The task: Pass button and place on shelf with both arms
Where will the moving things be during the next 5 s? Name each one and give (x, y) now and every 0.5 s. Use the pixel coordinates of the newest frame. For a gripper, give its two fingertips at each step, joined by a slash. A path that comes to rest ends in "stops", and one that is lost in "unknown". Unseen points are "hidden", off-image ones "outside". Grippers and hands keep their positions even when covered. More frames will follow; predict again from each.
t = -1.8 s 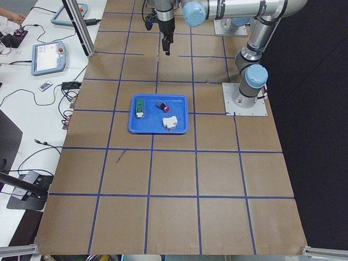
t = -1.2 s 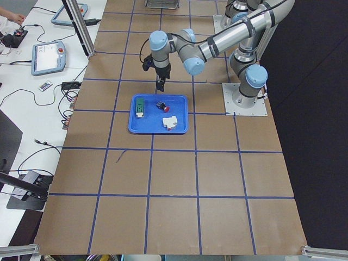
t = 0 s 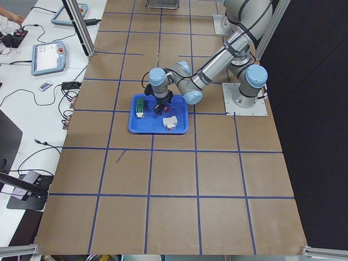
red and black push button: (163, 107) (162, 107) (163, 88) (165, 58) (167, 33) (169, 20) hidden hidden hidden hidden hidden
black two-finger gripper: (158, 113)/(163, 107) (159, 111)/(163, 106) (161, 91)/(164, 87) (163, 62)/(166, 58) (166, 36)/(168, 33) (169, 19)/(169, 16) (167, 10)/(168, 7) (166, 9)/(166, 5) stops

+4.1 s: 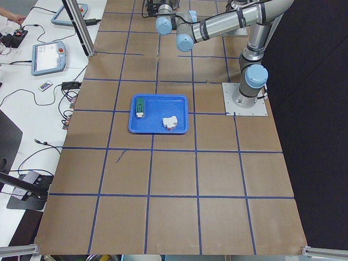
black two-finger gripper: (165, 9)/(165, 5) (165, 9)/(165, 5) (165, 9)/(165, 5) (164, 10)/(164, 7) (163, 13)/(163, 8) (161, 28)/(161, 23) (160, 47)/(160, 41) (161, 47)/(161, 42) (162, 46)/(162, 43) stops

